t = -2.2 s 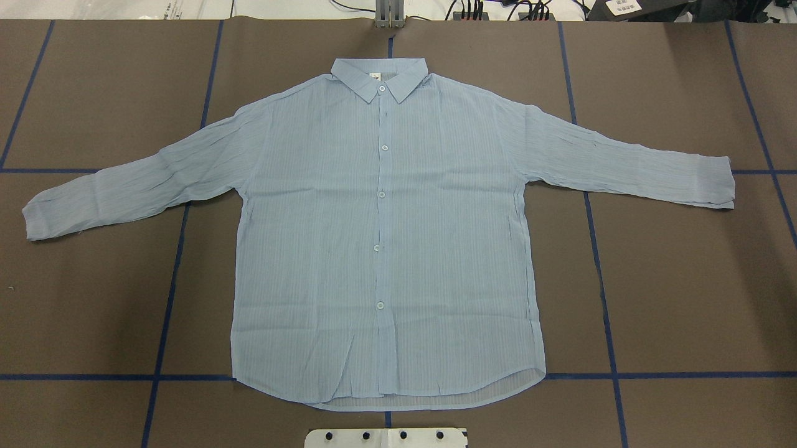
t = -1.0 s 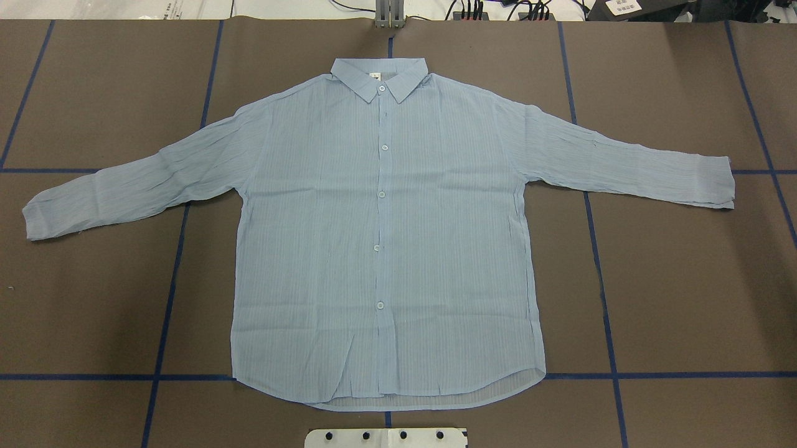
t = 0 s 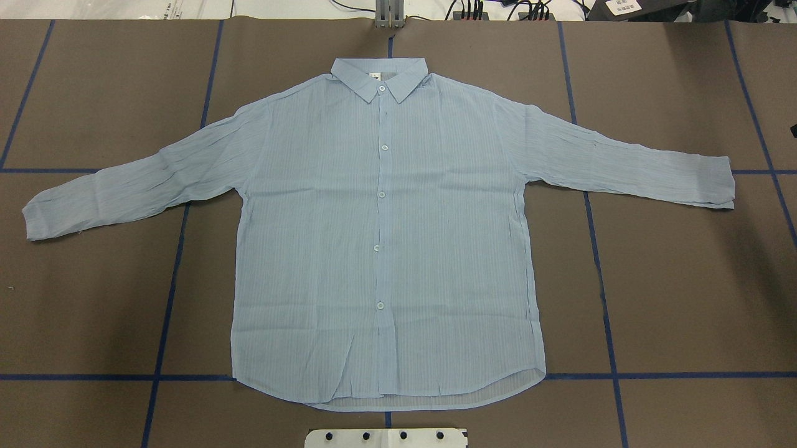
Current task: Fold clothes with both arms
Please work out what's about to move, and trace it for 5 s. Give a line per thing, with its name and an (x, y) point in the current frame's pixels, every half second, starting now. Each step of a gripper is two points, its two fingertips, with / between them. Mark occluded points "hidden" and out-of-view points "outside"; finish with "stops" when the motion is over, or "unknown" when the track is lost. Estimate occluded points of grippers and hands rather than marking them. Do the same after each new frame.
light blue button-up shirt: (382, 231) (382, 231) (382, 231) (382, 231) (382, 231) (382, 231) (382, 231) (377, 231) (370, 232) (366, 233) (363, 233)
robot's right gripper: (793, 134)/outside (729, 135)/(766, 133) (706, 144)/(741, 147) (708, 156)/(741, 160) (712, 161)/(740, 165) (720, 164)/(726, 164) (706, 149)/(706, 150) (649, 140)/(649, 141) (534, 142)/(535, 142) (431, 129)/(432, 129) (366, 134)/(366, 134)

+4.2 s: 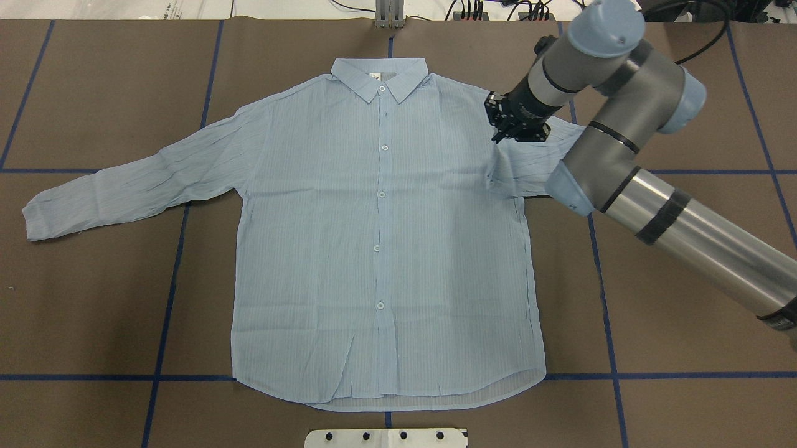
robot's left gripper: outside outside outside outside outside outside outside outside outside outside outside/(16, 189)
robot's right gripper: (493, 138)/(493, 138) (399, 127)/(399, 128) (357, 136)/(357, 136) (343, 132)/(343, 132) (339, 126)/(340, 126) (336, 117)/(336, 117) (322, 106)/(333, 119) (312, 94)/(342, 128) (367, 90)/(399, 123) (446, 96)/(480, 125) (485, 106)/(520, 135)

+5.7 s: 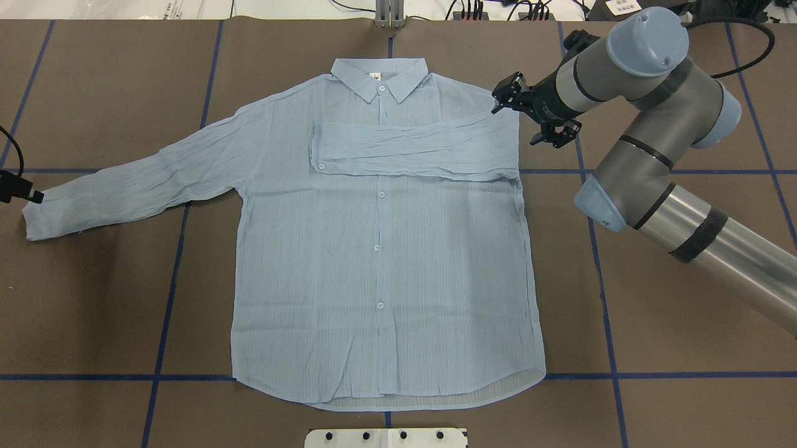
light blue button-up shirt: (360, 234) (360, 234) (360, 234) (360, 234) (360, 234) (361, 234) (369, 235) (375, 236) (381, 238) stops
robot's left gripper: (10, 198)/(40, 200) (18, 205)/(41, 206) (18, 208)/(39, 209) (20, 209)/(36, 210) (27, 213)/(27, 213) (56, 196)/(56, 196) (120, 150)/(120, 149) (269, 144)/(269, 143) (367, 114)/(367, 114) (410, 97)/(410, 97) (434, 119)/(434, 118)
robot's right gripper: (496, 111)/(531, 140) (497, 116)/(532, 144) (494, 118)/(529, 146) (493, 119)/(529, 146) (493, 118)/(529, 145) (498, 114)/(533, 142) (513, 122)/(548, 149) (543, 131)/(580, 155) (567, 135)/(604, 157) (571, 138)/(608, 160) (578, 144)/(615, 165)

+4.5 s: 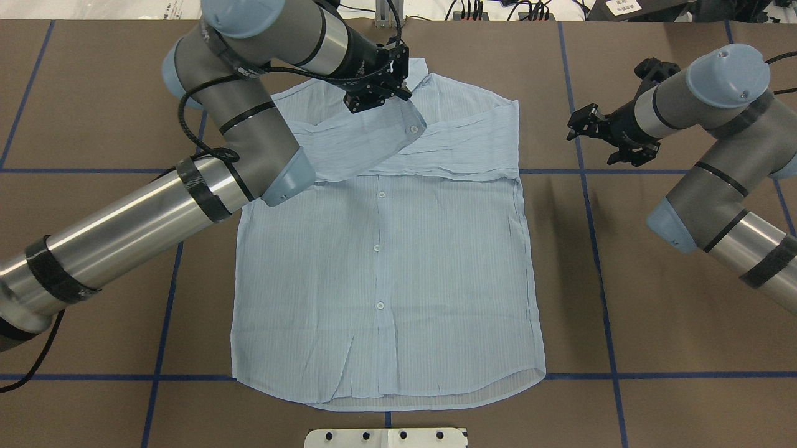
robot's left gripper: (407, 97)/(407, 96) (433, 117)/(433, 117) (417, 147)/(443, 123) (354, 179)/(389, 142) (336, 188)/(368, 154) (317, 198)/(350, 164) (308, 205)/(341, 173) (309, 209)/(343, 176) (308, 211)/(341, 179) (306, 242)/(342, 214) (289, 305)/(330, 282)
robot's right gripper: (571, 138)/(608, 160) (577, 144)/(615, 165) (569, 148)/(606, 169) (508, 198)/(547, 219) (506, 301)/(550, 320) (508, 344)/(554, 366) (512, 356)/(556, 378) (518, 359)/(552, 376) (537, 364)/(537, 364) (539, 359)/(539, 359) (535, 357)/(535, 357)

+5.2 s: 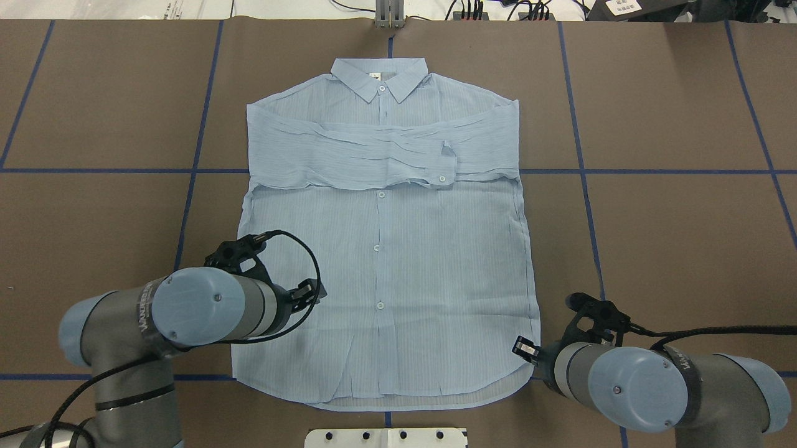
light blue button-up shirt: (386, 239) (386, 239) (386, 239) (386, 239) (386, 239) (386, 239) (386, 239) (388, 239) (388, 228) (386, 207) (385, 186)
robot's left gripper: (273, 321)/(315, 299) (219, 353)/(262, 333) (212, 364)/(250, 346) (222, 368)/(251, 355) (226, 375)/(250, 364) (235, 377)/(243, 374) (243, 382)/(243, 382) (248, 381)/(248, 381) (253, 322)/(253, 322) (239, 232)/(239, 232) (235, 168)/(235, 168)
robot's right gripper: (534, 357)/(534, 357) (532, 357)/(532, 357) (531, 357)/(532, 357) (531, 357)/(531, 357) (531, 356)/(531, 356) (531, 356)/(531, 356) (532, 354)/(532, 354) (538, 339)/(538, 339) (544, 294)/(544, 294) (536, 238)/(537, 238) (528, 188)/(528, 188)

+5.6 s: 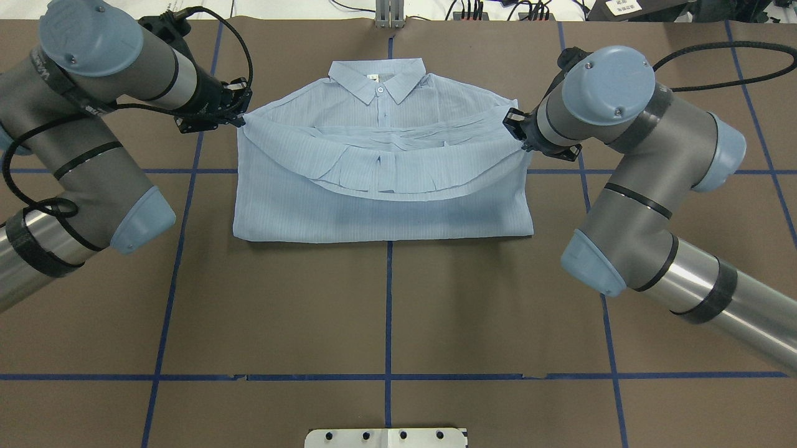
robot's left gripper: (241, 122)/(241, 122) (246, 116)/(247, 116) (248, 112)/(248, 112) (247, 106)/(247, 106) (247, 107)/(247, 107) (246, 109)/(246, 108) (245, 109)/(245, 109) (244, 110)/(246, 109) (220, 90)/(227, 86) (202, 89)/(209, 86) (208, 99)/(215, 96)
robot's right gripper: (527, 146)/(528, 146) (524, 129)/(524, 129) (514, 116)/(514, 116) (517, 106)/(518, 106) (515, 104)/(515, 104) (510, 103)/(511, 103) (507, 109)/(508, 109) (504, 109)/(515, 115) (498, 84)/(531, 103) (519, 123)/(556, 148) (502, 174)/(535, 204)

